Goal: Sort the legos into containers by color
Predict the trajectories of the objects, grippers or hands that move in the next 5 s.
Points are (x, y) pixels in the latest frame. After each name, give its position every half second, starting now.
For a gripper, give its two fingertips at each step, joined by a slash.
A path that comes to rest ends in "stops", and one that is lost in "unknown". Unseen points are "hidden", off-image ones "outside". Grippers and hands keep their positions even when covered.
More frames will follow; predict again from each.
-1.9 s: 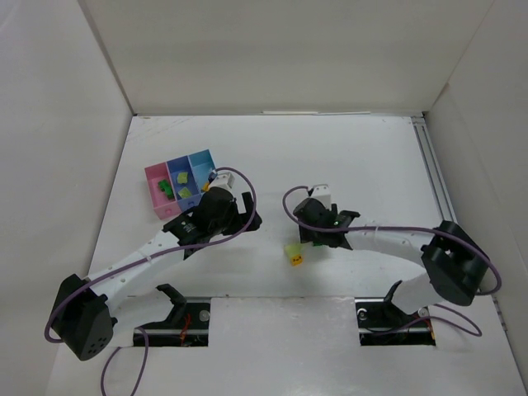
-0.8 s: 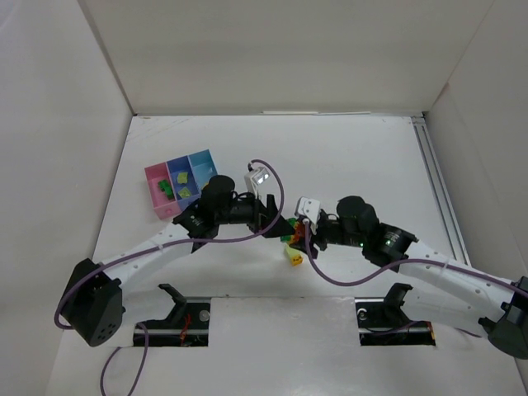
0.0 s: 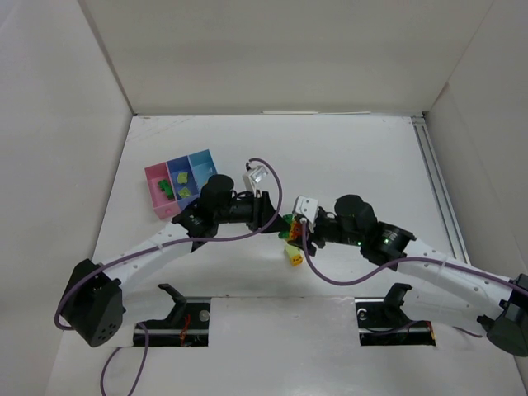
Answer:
dark green lego brick: (285, 226) (258, 199) hidden hidden hidden hidden hidden hidden (168, 197) (168, 198) hidden
round orange patterned lego: (295, 230) (300, 222) (304, 216) (308, 211) (311, 208) (312, 208) hidden hidden hidden hidden (302, 217)
robot's left gripper: (285, 223)/(289, 225) (254, 198)/(261, 197) (205, 179)/(212, 175) (199, 172)/(206, 168) (199, 171)/(206, 166) (184, 173)/(190, 167) (165, 185)/(172, 179) (156, 190)/(162, 184) (152, 193)/(160, 185) (149, 196)/(169, 175) (211, 173)/(236, 164)
robot's right gripper: (288, 241)/(293, 219) (294, 233)/(303, 212) (297, 226)/(310, 209) (300, 223)/(314, 206) (303, 218)/(318, 203) (304, 218)/(319, 203) (304, 219)/(318, 204) (305, 218)/(319, 203) (305, 218)/(319, 203) (305, 217)/(320, 202) (297, 225)/(307, 206)

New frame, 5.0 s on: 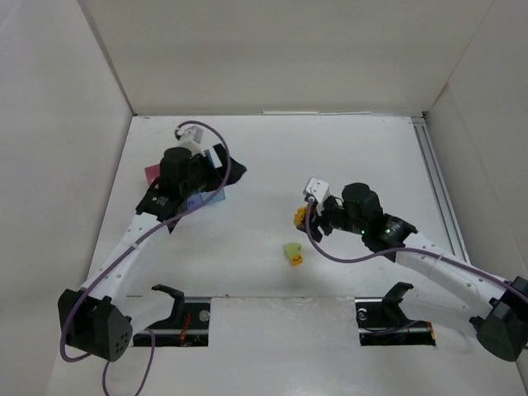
round orange patterned lego: (302, 217) (292, 220) (289, 218) (289, 215) (290, 210) (291, 208) (292, 206) (290, 206) (290, 204) (262, 178) hidden
dark green lego brick: hidden hidden hidden hidden hidden hidden (299, 213) (299, 213) (299, 211) (308, 209) (312, 205)
small dark green lego piece: hidden hidden hidden hidden hidden hidden (325, 246) (334, 259) stops
robot's left gripper: (219, 174)/(243, 167) (266, 195)/(284, 200) (281, 205)/(292, 210) (288, 209)/(293, 211) (292, 212)/(296, 214) (291, 212)/(295, 213) (290, 212)/(294, 215) (290, 212)/(294, 215) (289, 209)/(293, 211) (261, 184)/(266, 185) (196, 179)/(203, 174)
robot's right gripper: (296, 226)/(305, 207) (286, 232)/(291, 209) (283, 225)/(289, 202) (283, 224)/(289, 202) (282, 218)/(289, 195) (285, 221)/(294, 194) (292, 222)/(303, 194) (290, 218)/(298, 198) (291, 213)/(296, 201) (303, 212)/(310, 201) (307, 210)/(315, 200)

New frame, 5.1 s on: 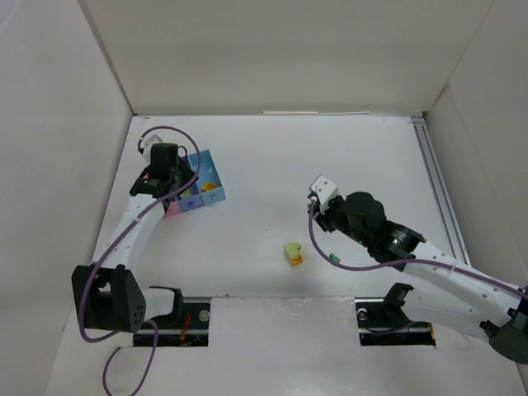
dark green lego brick: (313, 204) (315, 201) (315, 200) hidden hidden hidden hidden (307, 204) (290, 209) (290, 208) hidden
robot's left gripper: (187, 182)/(193, 176) (182, 188)/(189, 182) (184, 182)/(190, 177) (185, 181)/(192, 176) (193, 176)/(200, 172) (199, 172)/(206, 167) (197, 172)/(210, 163) (227, 170)/(248, 166) (279, 188)/(293, 198) (291, 199)/(297, 204) (293, 200)/(297, 204)
robot's right gripper: (308, 209)/(316, 200) (311, 207)/(319, 199) (314, 205)/(322, 197) (317, 203)/(326, 194) (317, 203)/(325, 195) (318, 202)/(326, 195) (318, 202)/(326, 194) (303, 208)/(310, 198) (285, 215)/(288, 203) (284, 212)/(287, 200) (286, 206)/(290, 195)

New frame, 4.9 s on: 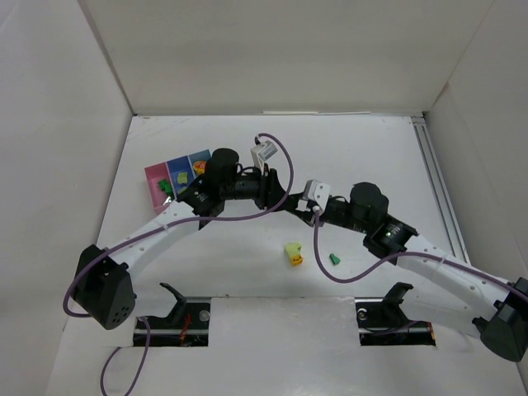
robot's left gripper: (293, 200)/(297, 204) (294, 196)/(298, 200) (284, 186)/(289, 188) (225, 173)/(233, 170) (161, 186)/(167, 181) (152, 193)/(158, 187) (153, 192)/(159, 186) (150, 195)/(168, 178) (164, 179)/(188, 160) (227, 189)/(256, 184) (225, 191)/(254, 186)
robot's right gripper: (286, 207)/(290, 195) (284, 206)/(290, 189) (282, 206)/(292, 181) (300, 190)/(324, 168) (326, 198)/(354, 187) (334, 211)/(360, 203) (335, 211)/(362, 204) (336, 214)/(363, 208) (335, 233)/(360, 232) (324, 258)/(342, 254) (330, 258)/(338, 256)

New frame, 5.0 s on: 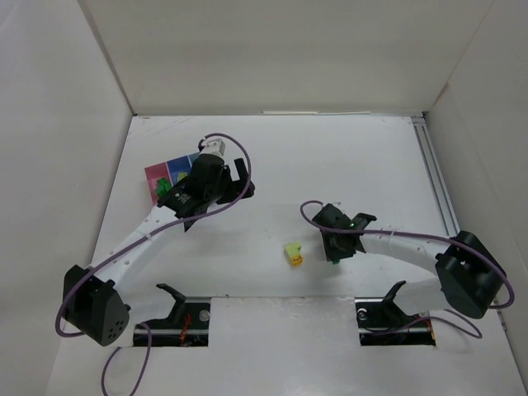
small dark green lego piece: (334, 259) hidden hidden hidden hidden hidden hidden hidden (292, 192) hidden hidden
robot's left gripper: (225, 191)/(254, 186) (228, 194)/(256, 189) (271, 204)/(288, 211) (286, 199)/(309, 208) (286, 194)/(308, 199) (295, 195)/(306, 198) (295, 197)/(299, 198) (296, 197)/(300, 198) (294, 198)/(298, 199) (208, 169)/(211, 167) (162, 178)/(165, 175)
robot's right gripper: (330, 258)/(338, 256) (325, 247)/(328, 246) (311, 203)/(314, 202) (300, 194)/(302, 195) (297, 190)/(299, 191) (292, 188)/(294, 189) (289, 189)/(291, 190) (285, 187)/(294, 191) (300, 161)/(313, 169) (333, 172)/(352, 178) (347, 201)/(371, 206)

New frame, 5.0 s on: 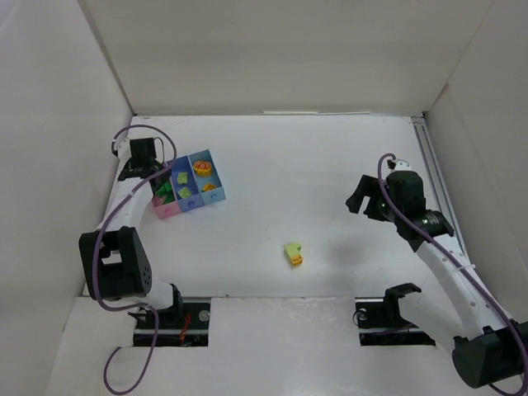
lime green lego brick: (293, 247) (293, 247) hidden hidden hidden hidden hidden (287, 237) (283, 233) (280, 227) (277, 219)
lime green lego brick: (294, 253) (294, 253) (294, 253) hidden hidden hidden hidden (294, 239) (290, 235) (293, 232) (299, 227)
robot's left gripper: (161, 179)/(163, 176) (152, 185)/(160, 175) (192, 179)/(217, 165) (199, 192)/(225, 178) (200, 192)/(225, 178) (200, 192)/(225, 178) (211, 191)/(235, 181) (266, 223)/(277, 225) (277, 216)/(286, 224) (288, 222)/(292, 226) (288, 220)/(291, 222)
robot's right gripper: (348, 201)/(372, 207) (350, 213)/(374, 218) (304, 250)/(323, 237) (284, 252)/(297, 242) (288, 262)/(304, 251) (289, 260)/(300, 253) (297, 259)/(305, 253) (291, 244)/(295, 233) (287, 242)/(291, 230) (285, 236)/(289, 225) (288, 232)/(293, 221)

